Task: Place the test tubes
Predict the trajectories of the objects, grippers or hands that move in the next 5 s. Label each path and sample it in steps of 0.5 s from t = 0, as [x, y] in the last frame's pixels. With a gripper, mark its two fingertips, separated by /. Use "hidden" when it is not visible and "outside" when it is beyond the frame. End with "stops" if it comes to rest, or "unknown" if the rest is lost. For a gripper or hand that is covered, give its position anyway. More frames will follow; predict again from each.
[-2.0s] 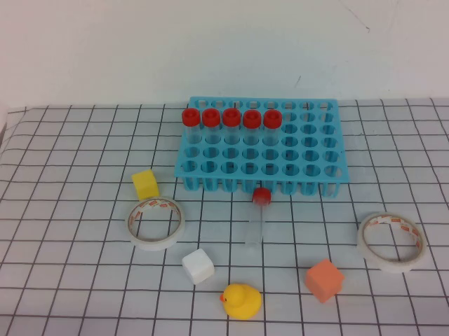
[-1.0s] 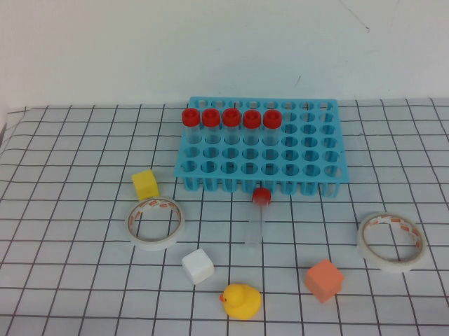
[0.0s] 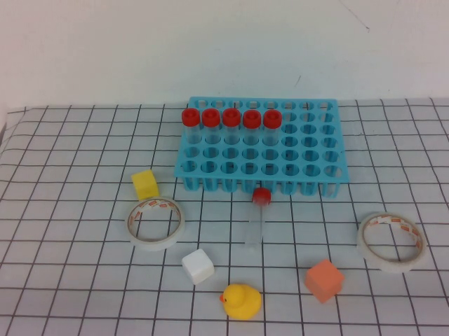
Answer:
clear test tube with red cap: [257, 220] [257, 220] [257, 220] [257, 220] [257, 220] [257, 220] [257, 220] hidden hidden hidden [166, 189]
left gripper: outside outside outside [62, 276]/[68, 302] [63, 278]/[70, 304] [65, 281]/[72, 308] [67, 284]/[75, 312] [55, 240]/[64, 259] [43, 196]/[53, 206] [36, 168]/[48, 174] [39, 162]/[52, 171]
right gripper: outside outside outside [372, 232]/[368, 216] [343, 236]/[346, 221] [295, 241]/[311, 230] [248, 246]/[275, 239] [233, 221]/[256, 214] [218, 196]/[236, 188] [197, 192]/[213, 184] [167, 221]/[185, 213]

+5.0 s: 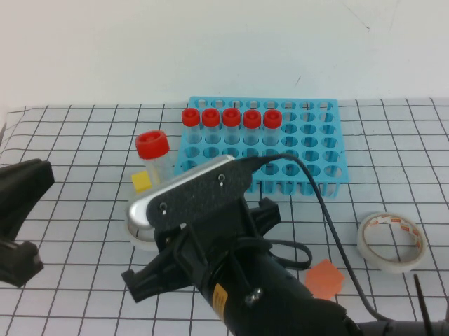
clear test tube with red cap: [166, 189] [140, 189] [132, 188] [124, 175] [122, 173] [107, 181] [92, 189] [84, 193] [88, 191] [92, 188] [94, 189]
left gripper: [39, 162]/[52, 171] [60, 141]/[103, 156] [69, 133]/[114, 144] [85, 137]/[122, 146] [83, 134]/[112, 142] [75, 130]/[113, 138] [67, 127]/[113, 134] [66, 127]/[114, 134] [77, 132]/[118, 139] [88, 137]/[121, 145] [93, 139]/[123, 150]
right gripper: [167, 221]/[185, 213] [145, 224]/[163, 214] [137, 222]/[155, 213] [131, 212]/[150, 202] [133, 210]/[151, 198] [123, 216]/[140, 203] [114, 223]/[130, 208] [108, 226]/[124, 211] [108, 225]/[124, 211] [108, 224]/[125, 211] outside

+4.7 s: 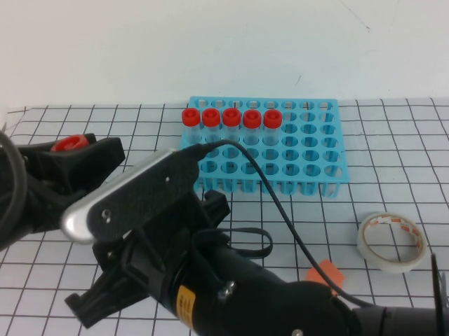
clear test tube with red cap: [94, 188] [93, 190] [93, 193] [85, 188] [74, 179] [69, 181] [52, 185] [59, 168] [150, 153] [251, 132] [268, 114]
left gripper: [92, 139]/[122, 147] [95, 139]/[124, 152] [97, 140]/[126, 156] [89, 135]/[118, 152] [74, 127]/[104, 142] [69, 130]/[99, 143] [50, 136]/[76, 144] [55, 121]/[76, 127] [153, 106]/[177, 118] [260, 89]/[283, 103] [278, 74]/[298, 84]

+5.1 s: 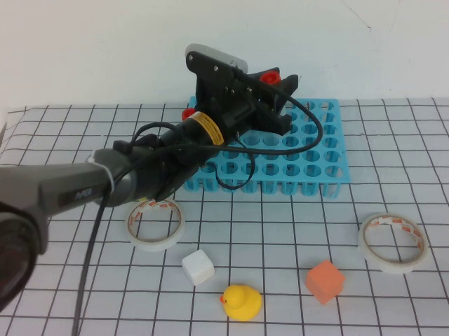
clear test tube with red cap: [267, 110] [277, 112] [281, 117] [285, 120] [288, 119] [289, 124] hidden hidden hidden [290, 135] [290, 135]
left gripper: [277, 71]/[297, 80] [287, 74]/[305, 83] [292, 80]/[309, 89] [296, 85]/[312, 95] [301, 84]/[317, 96] [304, 89]/[319, 102] [299, 89]/[320, 104] outside outside outside outside

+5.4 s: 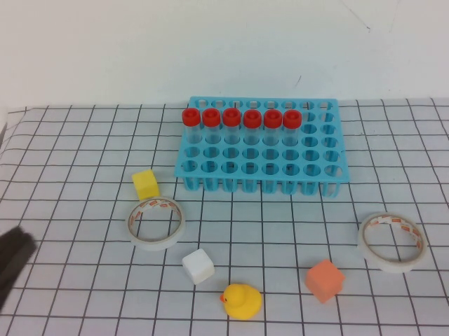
left gripper: [18, 230]/[34, 244] [6, 248]/[25, 264] outside outside outside outside outside outside outside outside outside

